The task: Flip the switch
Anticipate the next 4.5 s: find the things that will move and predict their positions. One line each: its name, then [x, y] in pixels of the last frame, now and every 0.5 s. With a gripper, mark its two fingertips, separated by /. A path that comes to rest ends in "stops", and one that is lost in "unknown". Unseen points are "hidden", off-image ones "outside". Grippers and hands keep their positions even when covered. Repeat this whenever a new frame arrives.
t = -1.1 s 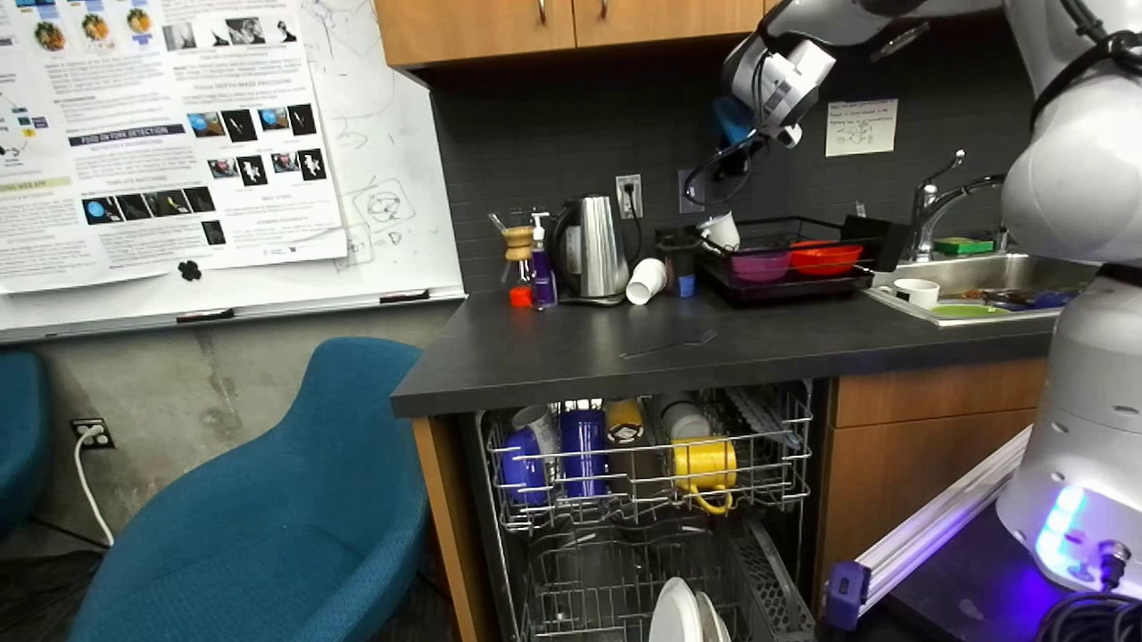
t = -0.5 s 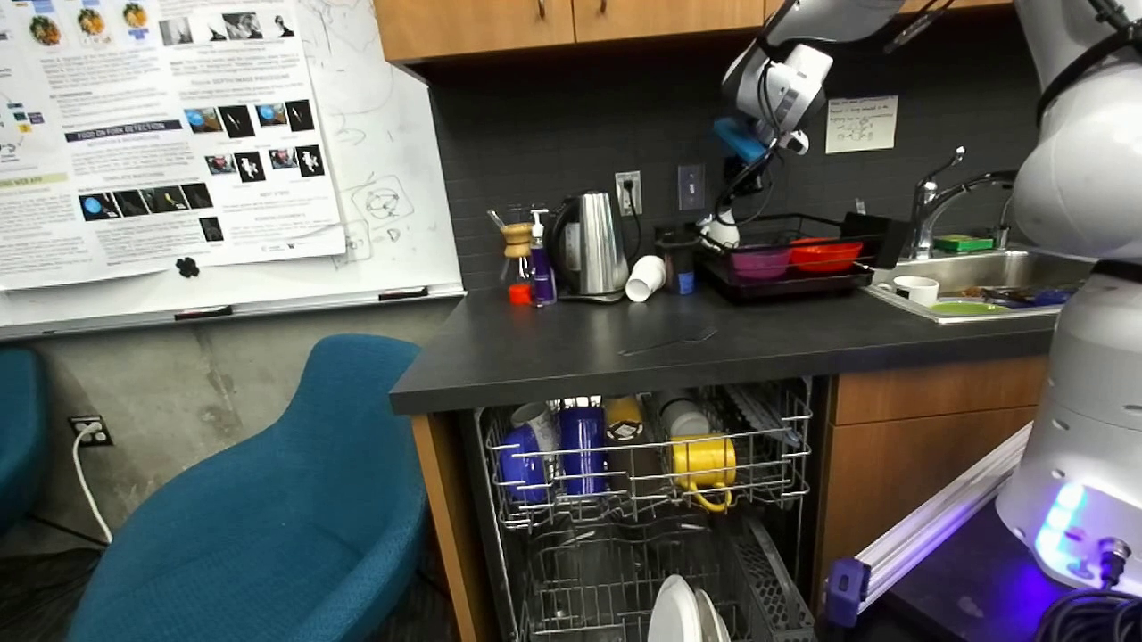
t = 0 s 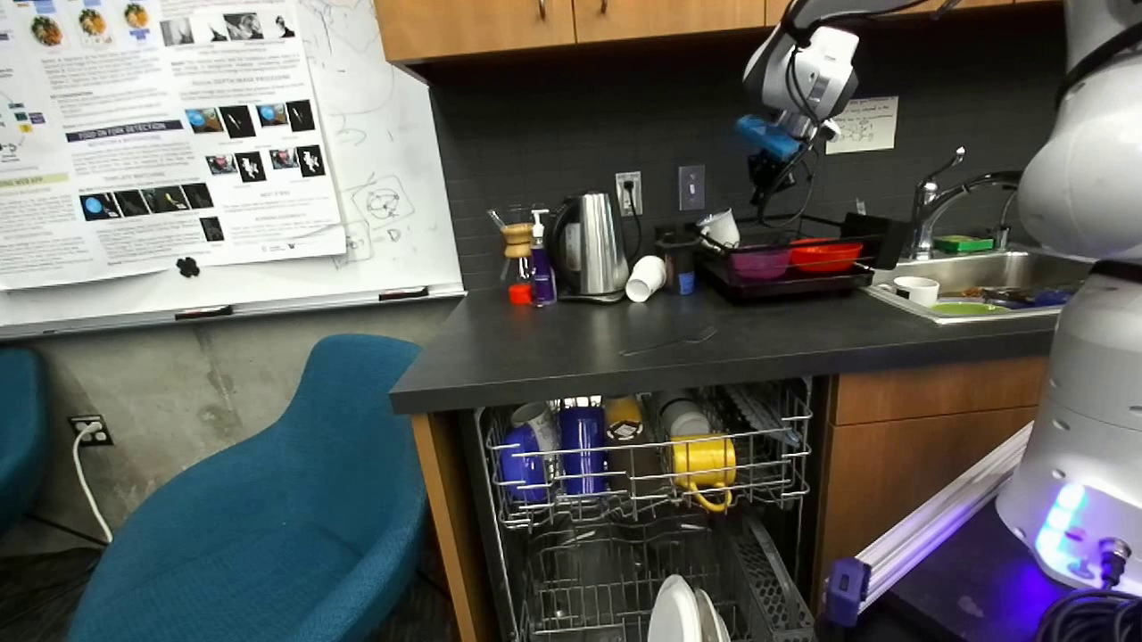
gripper: [755, 203]/[754, 203] [788, 199]/[788, 199] [831, 181]/[831, 180] [868, 175]/[868, 175] stops

